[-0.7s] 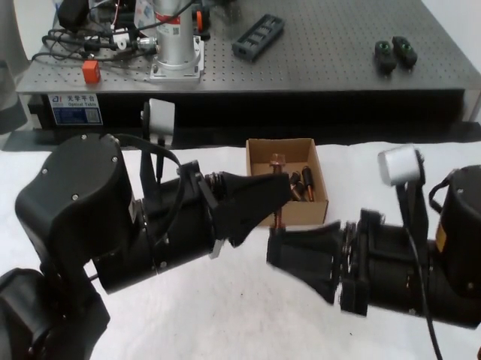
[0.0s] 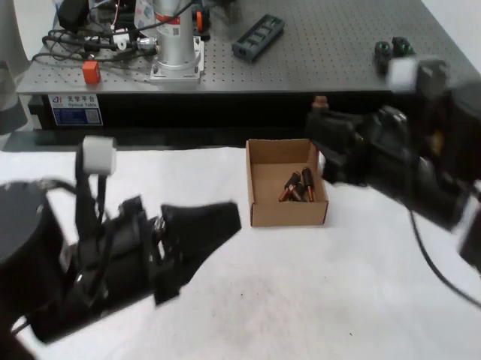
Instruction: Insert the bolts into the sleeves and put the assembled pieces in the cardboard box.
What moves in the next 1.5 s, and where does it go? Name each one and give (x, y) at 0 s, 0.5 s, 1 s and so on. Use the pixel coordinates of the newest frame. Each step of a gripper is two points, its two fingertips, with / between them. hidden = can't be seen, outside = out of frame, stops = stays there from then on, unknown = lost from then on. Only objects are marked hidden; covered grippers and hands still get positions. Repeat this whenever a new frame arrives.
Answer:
copper-colored bolt: (319, 119) hidden hidden (266, 196)
black sleeve: (318, 126) (266, 164) (265, 174) (272, 190)
left gripper: (234, 205)/(239, 225) (174, 267)/(177, 286) (89, 333)/(92, 353) (70, 332)/(74, 351)
right gripper: (311, 115)/(308, 133) (262, 158)/(262, 169) (259, 169)/(260, 179) (275, 136)/(280, 148)

